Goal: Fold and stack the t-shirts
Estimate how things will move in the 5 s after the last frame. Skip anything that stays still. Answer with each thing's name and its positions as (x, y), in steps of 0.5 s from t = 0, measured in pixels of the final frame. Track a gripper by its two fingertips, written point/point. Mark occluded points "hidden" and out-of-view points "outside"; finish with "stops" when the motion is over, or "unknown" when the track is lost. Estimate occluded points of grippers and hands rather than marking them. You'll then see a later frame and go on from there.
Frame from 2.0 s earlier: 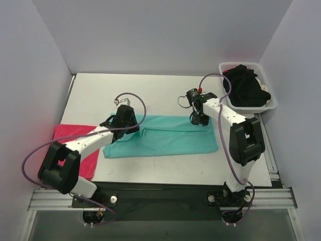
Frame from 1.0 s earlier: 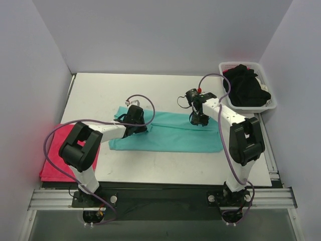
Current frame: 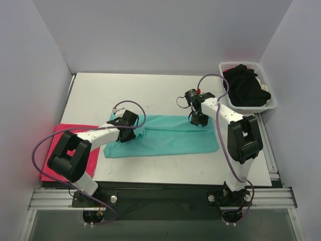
teal t-shirt: (162, 136) (166, 124) (172, 114) (169, 116) (164, 119) (162, 119) (160, 119) stops
left gripper: (130, 140)/(135, 137) (139, 117)/(143, 113) (149, 97)/(152, 93) (141, 87)/(147, 81) (130, 85)/(139, 78) (132, 109)/(141, 103) (135, 134)/(142, 128) (137, 155)/(144, 150) (142, 157)/(148, 153) (147, 159)/(152, 156) (147, 162)/(150, 159)
right gripper: (196, 126)/(205, 126) (191, 129)/(200, 129) (184, 135)/(194, 133) (172, 146)/(182, 142) (158, 154)/(168, 149) (167, 154)/(174, 149) (175, 154)/(179, 149) (183, 154)/(184, 149) (183, 155)/(184, 151) (183, 157)/(184, 153) (181, 161)/(183, 158)

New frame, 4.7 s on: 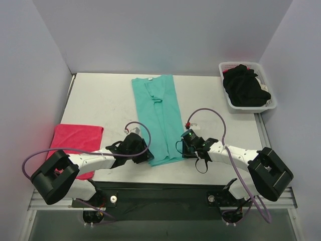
teal t-shirt: (159, 119) (160, 123) (163, 129) (164, 130) (165, 128) (165, 123) (166, 116) (167, 113) (167, 109) (166, 107) (166, 106)
left gripper: (149, 160)/(153, 157) (144, 164)/(147, 161) (138, 168)/(140, 166) (136, 169)/(139, 167) (140, 164)/(142, 162) (142, 154)/(145, 151) (148, 139)/(151, 137) (149, 125)/(152, 123) (151, 113)/(154, 111) (150, 105)/(154, 102) (146, 106)/(152, 102)
right gripper: (183, 157)/(184, 154) (180, 164)/(182, 161) (179, 174)/(180, 172) (179, 176)/(180, 173) (179, 171)/(180, 169) (178, 162)/(180, 160) (182, 145)/(184, 143) (180, 130)/(183, 128) (180, 118)/(183, 117) (182, 111)/(186, 111) (182, 114)/(187, 114)

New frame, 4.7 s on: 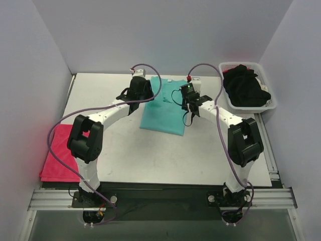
teal t-shirt: (166, 106) (166, 106) (166, 106) (166, 105) (166, 106) (165, 108) (164, 118) (163, 120) (163, 122) (162, 122) (162, 118)
left gripper: (148, 101)/(154, 97) (145, 111)/(150, 107) (141, 120)/(147, 117) (140, 125)/(146, 122) (142, 127)/(146, 124) (142, 133)/(144, 131) (142, 144)/(144, 142) (139, 141)/(142, 139) (137, 139)/(140, 136) (137, 131)/(139, 128) (140, 116)/(143, 114)
right gripper: (182, 108)/(188, 110) (181, 119)/(186, 118) (180, 129)/(184, 125) (178, 133)/(181, 129) (176, 132)/(179, 130) (179, 135)/(181, 133) (184, 143)/(186, 141) (184, 141)/(186, 139) (184, 139)/(186, 136) (182, 131)/(184, 129) (181, 116)/(183, 114)

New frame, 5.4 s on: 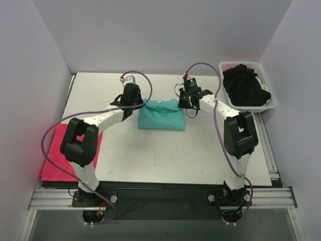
teal t-shirt: (161, 115) (162, 107) (162, 107) (162, 107) (160, 104) (154, 101) (152, 104) (153, 105) (154, 105) (155, 109) (157, 114)
left gripper: (142, 106)/(144, 103) (145, 99)/(147, 97) (147, 100)/(152, 95) (151, 101)/(157, 97) (149, 100)/(153, 97) (141, 99)/(145, 96) (136, 104)/(141, 100) (137, 114)/(144, 110) (137, 122)/(142, 119) (130, 127)/(136, 124) (133, 120)/(140, 116)
right gripper: (178, 107)/(181, 105) (178, 99)/(181, 97) (176, 100)/(182, 100) (174, 101)/(181, 102) (174, 99)/(180, 100) (176, 96)/(183, 98) (172, 97)/(179, 99) (165, 99)/(172, 100) (167, 107)/(174, 108) (172, 118)/(178, 119) (169, 122)/(176, 123)

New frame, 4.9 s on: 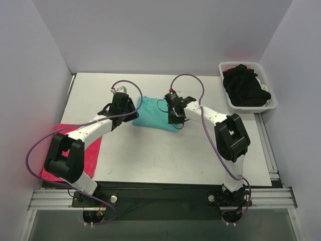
left gripper: (132, 120)/(139, 115) (139, 121)/(146, 118) (139, 123)/(146, 120) (137, 126)/(143, 122) (137, 121)/(143, 118) (139, 110)/(145, 107) (140, 105)/(144, 102) (137, 103)/(142, 99) (132, 101)/(138, 97) (136, 111)/(143, 107) (138, 121)/(145, 118)
right gripper: (169, 123)/(176, 124) (166, 115)/(174, 116) (166, 113)/(174, 114) (167, 113)/(174, 114) (163, 114)/(170, 114) (154, 118)/(162, 117) (150, 122)/(158, 122) (150, 124)/(158, 124) (151, 123)/(159, 123) (161, 114)/(169, 115) (167, 107)/(175, 108)

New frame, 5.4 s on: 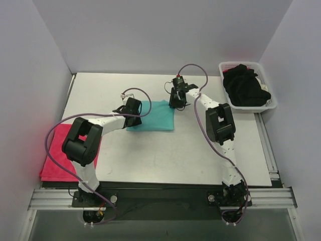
teal t-shirt: (151, 116) (149, 117) (148, 117) (148, 117) (148, 117) (137, 114) (121, 110) (102, 108) (88, 106) (84, 105) (85, 104)
left gripper: (135, 126)/(141, 123) (130, 114)/(137, 111) (123, 119)/(130, 116) (126, 119)/(132, 115) (127, 119)/(131, 116) (117, 111)/(121, 109) (104, 105)/(108, 103) (92, 106)/(96, 103) (80, 102)/(84, 100) (69, 97)/(77, 96) (61, 94)/(73, 96)
right gripper: (170, 106)/(176, 108) (175, 103)/(182, 105) (180, 104)/(188, 106) (181, 106)/(189, 108) (181, 106)/(189, 109) (181, 107)/(189, 109) (181, 107)/(189, 109) (178, 108)/(185, 110) (174, 109)/(182, 111) (173, 111)/(180, 112) (172, 112)/(180, 113)

